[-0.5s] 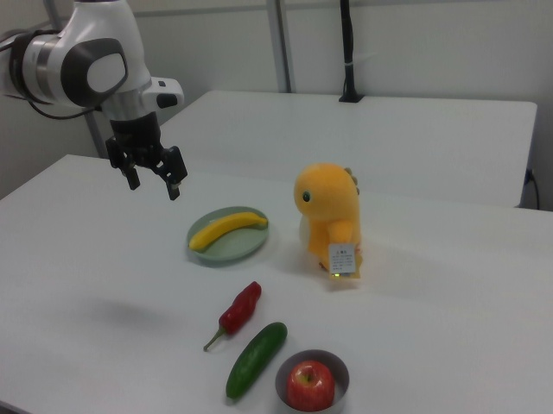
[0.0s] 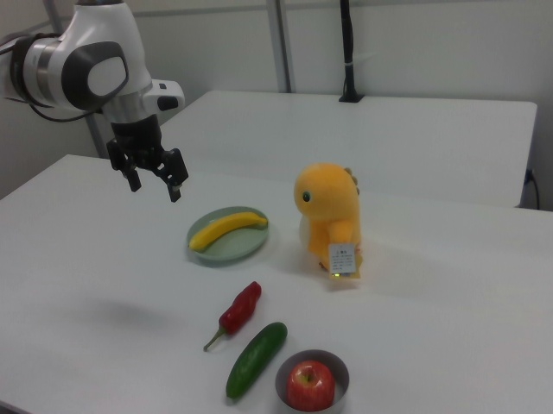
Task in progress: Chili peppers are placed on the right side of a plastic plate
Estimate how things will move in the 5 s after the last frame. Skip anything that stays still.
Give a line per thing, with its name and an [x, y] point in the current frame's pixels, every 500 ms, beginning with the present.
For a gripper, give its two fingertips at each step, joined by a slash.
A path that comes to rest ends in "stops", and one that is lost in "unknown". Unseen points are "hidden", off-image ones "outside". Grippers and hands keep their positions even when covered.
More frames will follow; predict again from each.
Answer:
red chili pepper: [238, 312] [238, 312] [238, 312] [238, 312] [238, 312] [238, 312] [238, 312] [238, 312] [238, 310] [240, 305] [241, 296]
gripper: [176, 199]/[140, 190] [176, 200]/[140, 191] [182, 209]/[147, 199] [191, 219]/[156, 208] [210, 237]/[176, 225] [237, 271]/[202, 261] [252, 291]/[217, 282] [258, 306]/[223, 298] [256, 311]/[238, 307] [256, 308]/[241, 305] [259, 293]/[243, 290]

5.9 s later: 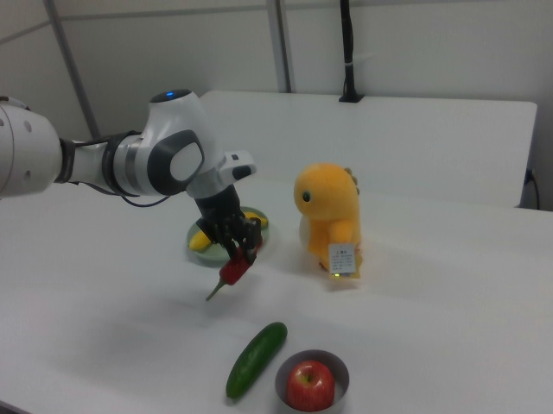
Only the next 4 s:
red chili pepper: [238, 265] [237, 245] [246, 239] [258, 234] [268, 232] [272, 234] stops
gripper: [253, 261]/[238, 259] [249, 243]/[235, 241] [265, 219]/[250, 218] [276, 219]/[262, 219] [281, 226]/[266, 226] [287, 223]/[270, 222] [293, 220]/[262, 217] [273, 205]/[242, 203] [206, 193]/[174, 185]

